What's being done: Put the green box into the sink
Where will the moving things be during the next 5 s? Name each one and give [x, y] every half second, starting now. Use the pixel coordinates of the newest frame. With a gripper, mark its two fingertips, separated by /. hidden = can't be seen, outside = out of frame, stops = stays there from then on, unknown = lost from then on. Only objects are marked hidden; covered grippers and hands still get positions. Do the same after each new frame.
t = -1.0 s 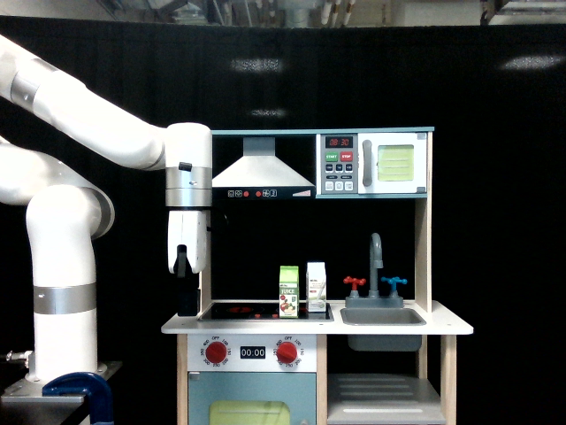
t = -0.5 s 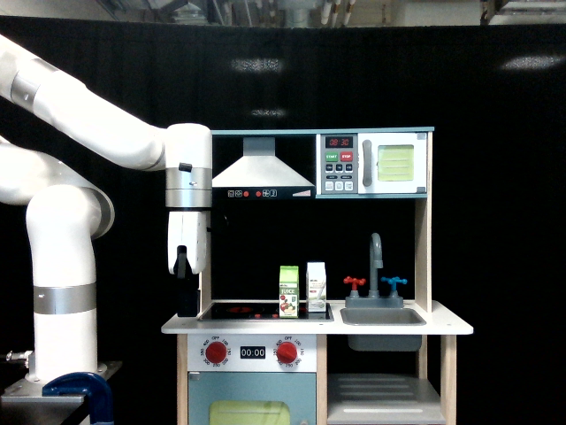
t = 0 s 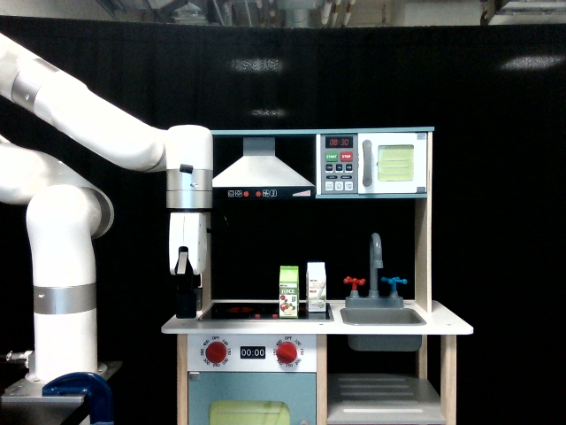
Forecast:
green juice carton: [289, 292] [289, 292] [289, 292] [289, 292] [289, 292] [289, 292] [289, 292] [290, 289] [291, 286] [292, 283] [342, 279]
gripper: [194, 305]/[190, 312] [204, 291]/[218, 298] [227, 275]/[258, 278] [244, 269]/[284, 270] [257, 273]/[301, 272] [261, 276]/[304, 276] [266, 277]/[309, 278] [269, 280]/[310, 281] [286, 286]/[297, 286] [297, 278]/[297, 278] [341, 275]/[341, 275]

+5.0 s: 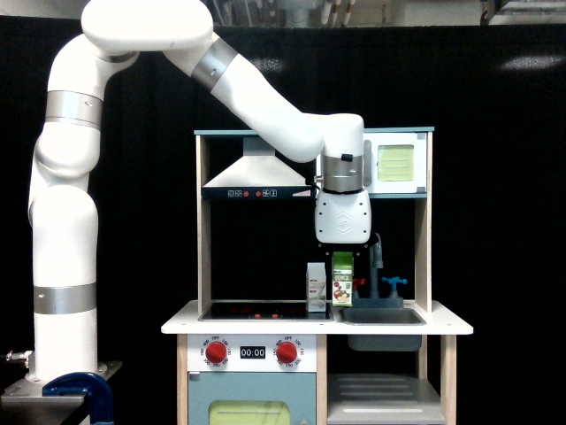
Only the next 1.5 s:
green juice carton: [342, 279] [375, 282] [386, 320] [383, 327]
gripper: [341, 275]/[341, 275] [375, 279]/[375, 279] [355, 280]/[387, 281] [311, 272]/[355, 273]

